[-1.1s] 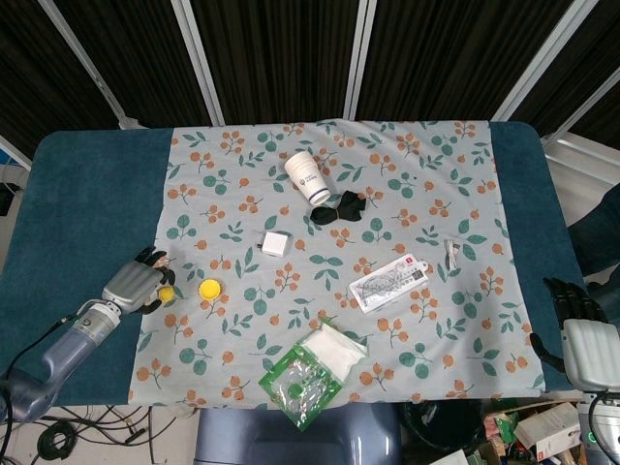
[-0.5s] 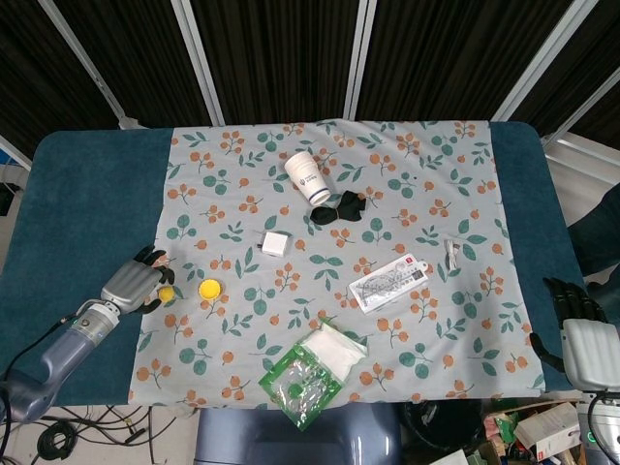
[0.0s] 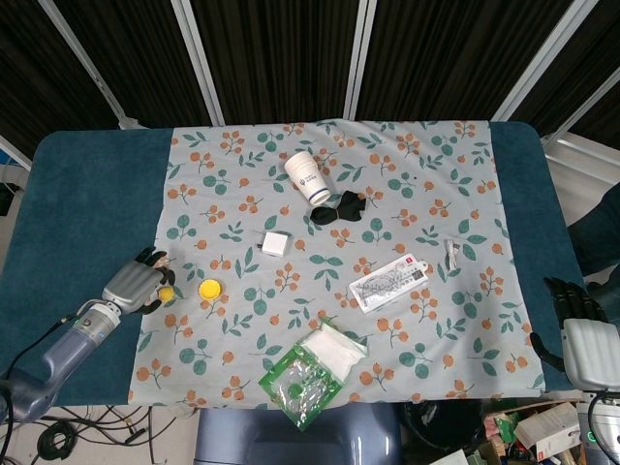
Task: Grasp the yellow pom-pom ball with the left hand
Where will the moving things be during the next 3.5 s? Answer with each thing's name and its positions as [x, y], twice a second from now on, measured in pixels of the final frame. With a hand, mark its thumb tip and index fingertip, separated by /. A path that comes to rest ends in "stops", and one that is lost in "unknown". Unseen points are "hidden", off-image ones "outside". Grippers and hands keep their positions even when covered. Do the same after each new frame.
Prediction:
yellow pom-pom ball: [166, 294] [166, 294] [170, 289] [178, 281] [204, 282] [213, 288] stops
left robot hand: [160, 301]/[171, 284] [162, 302]/[173, 286] [168, 298]/[178, 282] [177, 290]/[185, 273] [202, 291]/[210, 276] [211, 297]/[220, 281] [207, 294]/[219, 275] [205, 285]/[225, 249]

